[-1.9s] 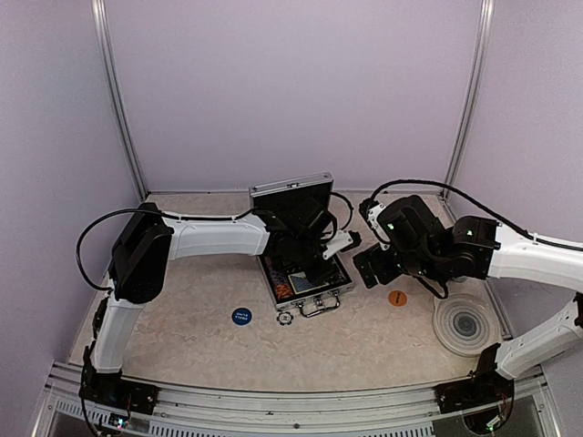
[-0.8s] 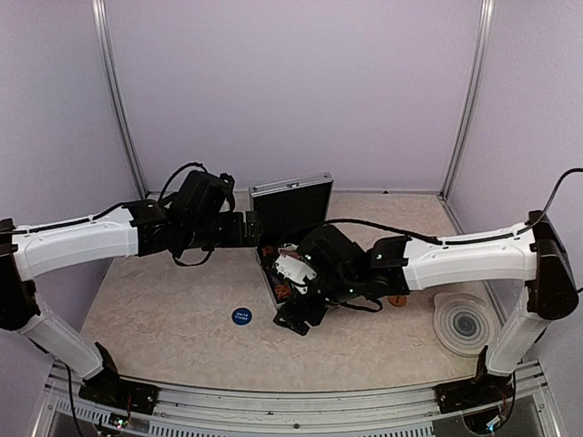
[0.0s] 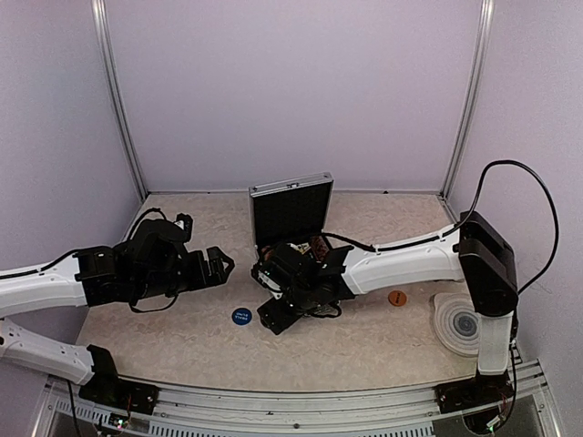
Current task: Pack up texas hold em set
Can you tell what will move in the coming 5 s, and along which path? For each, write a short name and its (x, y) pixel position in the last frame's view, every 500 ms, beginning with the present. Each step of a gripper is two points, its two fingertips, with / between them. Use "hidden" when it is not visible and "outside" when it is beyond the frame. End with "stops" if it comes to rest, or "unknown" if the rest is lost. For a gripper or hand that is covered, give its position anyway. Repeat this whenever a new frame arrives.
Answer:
robot's left gripper: (198, 272)/(233, 263) (200, 269)/(234, 264) (199, 264)/(233, 259) (198, 264)/(231, 259) (196, 267)/(229, 263) (196, 269)/(228, 264) (197, 269)/(229, 264) (197, 270)/(230, 265) (197, 297)/(228, 293) (209, 307)/(237, 302) (211, 304)/(238, 299)
robot's right gripper: (263, 323)/(285, 307) (269, 329)/(292, 315) (267, 327)/(290, 314) (259, 339)/(275, 327) (255, 349)/(273, 332) (253, 345)/(270, 328) (255, 340)/(269, 326) (257, 337)/(267, 326) (262, 330)/(272, 318) (259, 321)/(274, 304) (263, 346)/(280, 324)

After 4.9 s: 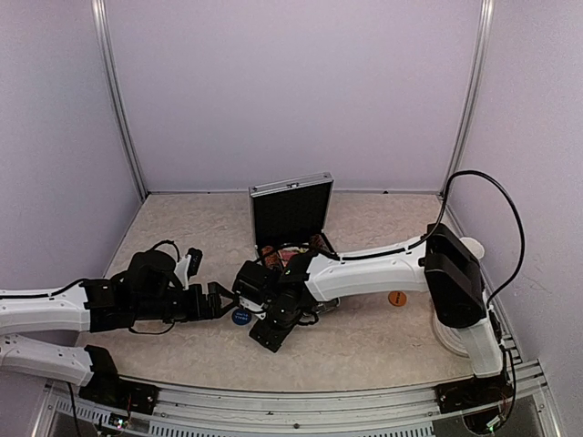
robot's left gripper: (211, 305)/(238, 299) (210, 305)/(237, 299) (211, 308)/(238, 303) (213, 307)/(237, 302) (202, 301)/(225, 295) (198, 296)/(221, 290) stops
robot's right gripper: (263, 345)/(280, 323) (261, 343)/(275, 325) (260, 338)/(270, 326) (258, 333)/(269, 318) (247, 341)/(261, 324) (254, 340)/(267, 323) (258, 338)/(272, 320) (260, 337)/(275, 319) (258, 331)/(274, 315) (265, 338)/(281, 323) (262, 337)/(277, 322)

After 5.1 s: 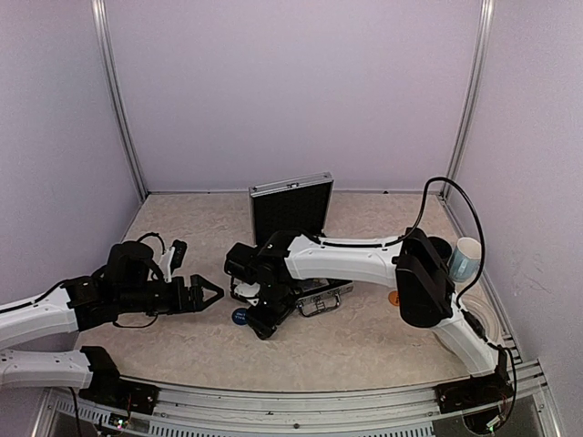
robot's left gripper: (198, 297)/(222, 292) (198, 297)/(222, 292) (199, 293)/(222, 287) (199, 296)/(222, 289) (199, 297)/(221, 289) (199, 298)/(221, 291) (199, 302)/(221, 295) (199, 304)/(222, 297) (199, 304)/(222, 297) (202, 302)/(224, 294) (214, 289)/(232, 282)
robot's right gripper: (262, 338)/(277, 323) (264, 339)/(277, 324) (266, 335)/(272, 328) (261, 342)/(275, 325) (259, 343)/(274, 325) (250, 346)/(268, 327) (254, 345)/(267, 329) (255, 346)/(267, 331) (255, 345)/(264, 334) (257, 338)/(264, 326) (257, 327)/(266, 313)

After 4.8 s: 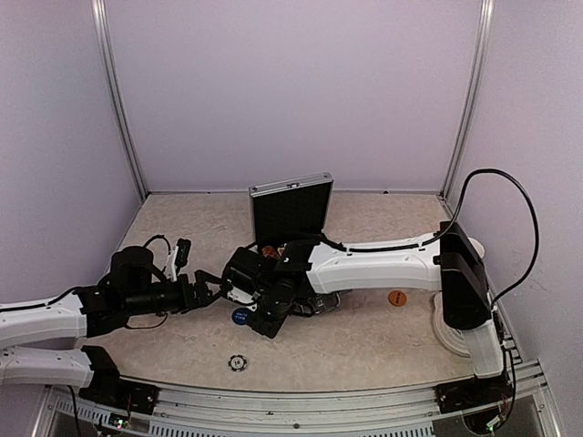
black and white poker chip: (238, 363) (233, 371) (231, 375) hidden hidden hidden hidden hidden hidden hidden hidden
robot's left gripper: (211, 293)/(230, 285) (208, 294)/(227, 285) (188, 304)/(209, 293) (185, 315)/(205, 304) (187, 317)/(206, 306) (188, 318)/(206, 307) (188, 312)/(205, 298) (183, 308)/(201, 294) stops
robot's right gripper: (258, 329)/(266, 316) (237, 350)/(248, 323) (216, 371)/(226, 335) (223, 383)/(230, 347) (226, 386)/(231, 353) (230, 386)/(235, 356) (236, 372)/(245, 343) (240, 371)/(245, 340) (236, 375)/(241, 342) (231, 379)/(236, 346) (231, 378)/(235, 349)

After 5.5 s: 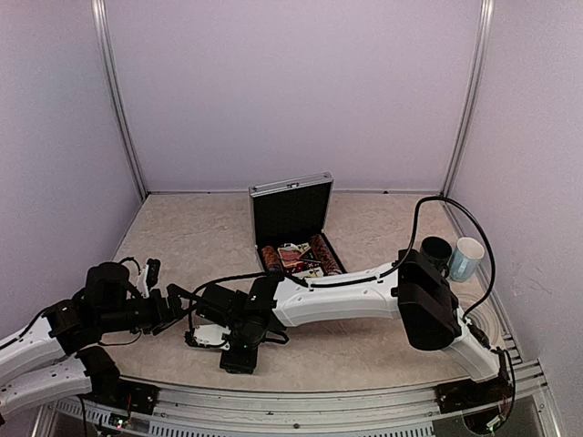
robot's left gripper: (181, 313)/(200, 298) (181, 314)/(201, 299) (187, 310)/(206, 295) (193, 302)/(210, 288) (184, 305)/(203, 290) (179, 309)/(199, 295) (171, 296)/(185, 285) (175, 268)/(173, 268) (147, 267)/(161, 250) (148, 278)/(163, 258) (148, 283)/(161, 262)
robot's right gripper: (233, 375)/(235, 352) (232, 371)/(234, 357) (233, 364)/(235, 351) (237, 362)/(241, 339) (231, 369)/(235, 340) (230, 368)/(233, 350) (228, 364)/(230, 352) (229, 371)/(230, 360) (234, 378)/(236, 355) (241, 380)/(242, 357) (242, 383)/(242, 359)

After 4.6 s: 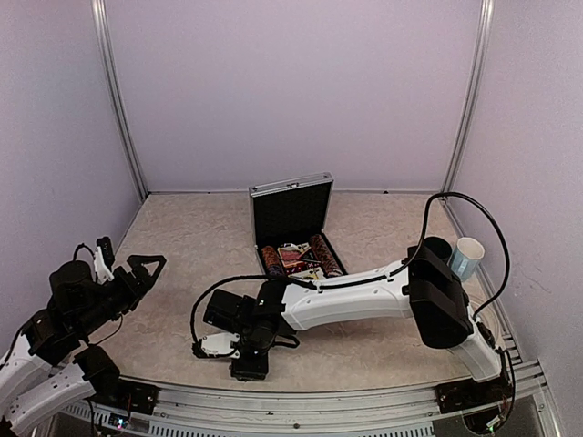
robot's left gripper: (148, 279)/(163, 259) (148, 283)/(162, 262) (149, 284)/(162, 262) (160, 294)/(175, 274) (178, 307)/(193, 290) (189, 310)/(202, 296) (185, 309)/(197, 295) stops
robot's right gripper: (242, 381)/(242, 358) (239, 383)/(240, 360) (236, 379)/(236, 365) (241, 369)/(242, 354) (246, 338)/(248, 322) (254, 362)/(255, 335) (246, 409)/(240, 375) (246, 404)/(242, 372) (249, 395)/(248, 365) (251, 389)/(250, 362) (251, 385)/(250, 367)

